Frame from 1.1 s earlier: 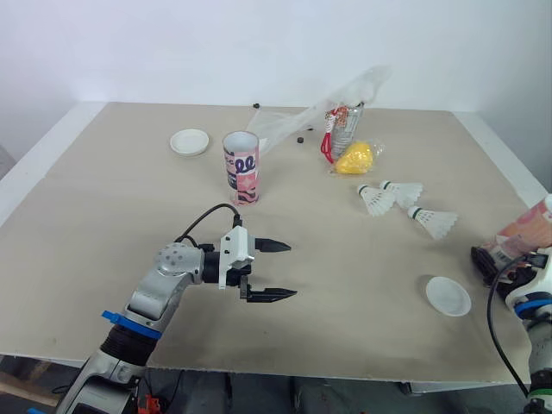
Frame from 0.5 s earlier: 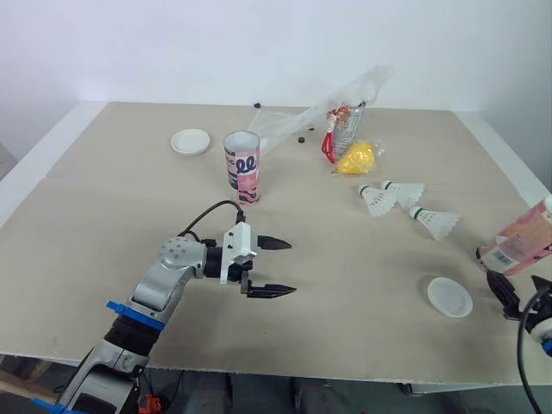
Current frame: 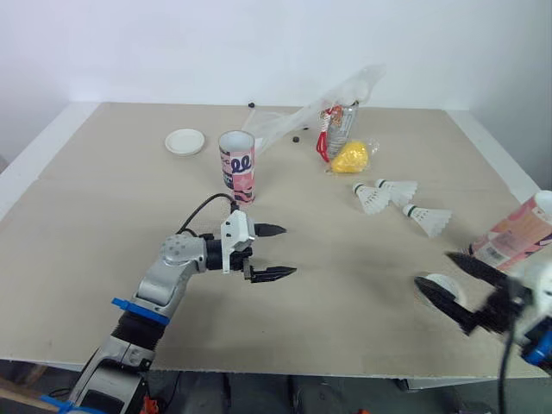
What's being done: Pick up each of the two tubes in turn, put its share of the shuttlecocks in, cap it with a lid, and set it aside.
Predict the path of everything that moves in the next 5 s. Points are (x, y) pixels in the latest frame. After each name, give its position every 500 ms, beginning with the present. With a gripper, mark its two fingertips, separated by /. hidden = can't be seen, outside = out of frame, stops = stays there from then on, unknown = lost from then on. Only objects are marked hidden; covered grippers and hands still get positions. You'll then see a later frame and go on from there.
pink open tube with blue lettering: (238, 167) (247, 166) (244, 166) (244, 166) (243, 164) (242, 160) (241, 161) (276, 208) (294, 234) (298, 237) (300, 236)
left gripper: (287, 230)/(298, 269) (241, 216)/(265, 239) (217, 197)/(251, 209) (221, 190)/(256, 200) (226, 181)/(260, 191) (227, 177)/(258, 185) (227, 177)/(256, 186) (263, 215)/(276, 237) (279, 239)/(278, 267) (282, 243)/(278, 272) (283, 242)/(279, 272)
right gripper: (414, 279)/(445, 253) (331, 233)/(344, 200) (323, 224)/(337, 194) (322, 221)/(338, 191) (322, 223)/(339, 193) (321, 224)/(338, 195) (321, 229)/(338, 200) (337, 240)/(364, 216) (348, 233)/(381, 216) (349, 218)/(383, 206) (348, 202)/(382, 195)

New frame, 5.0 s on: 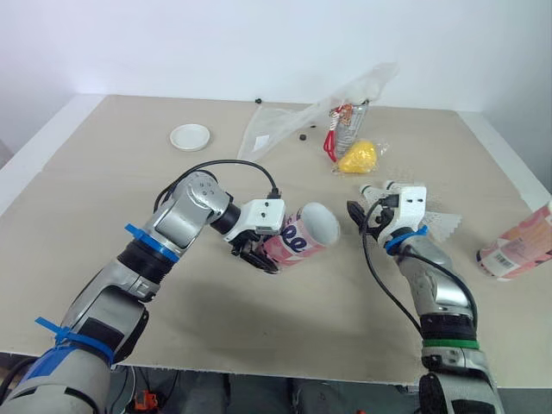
white shuttlecock: (377, 199) (375, 196) (369, 189) (363, 183) (330, 207) hidden hidden hidden hidden hidden hidden
white shuttlecock: (436, 223) (436, 223) (438, 223) hidden hidden (436, 223) (436, 223) (436, 222) (436, 222) (436, 222) (439, 194)
right gripper: (348, 202)/(382, 195) (358, 199)/(373, 196) (356, 194)/(366, 192) (357, 199)/(365, 190) (341, 225)/(343, 193) (381, 216)/(406, 191) (415, 223)/(456, 214) (418, 233)/(451, 228) (421, 227)/(444, 223) (424, 221)/(437, 219) (425, 201)/(434, 199)

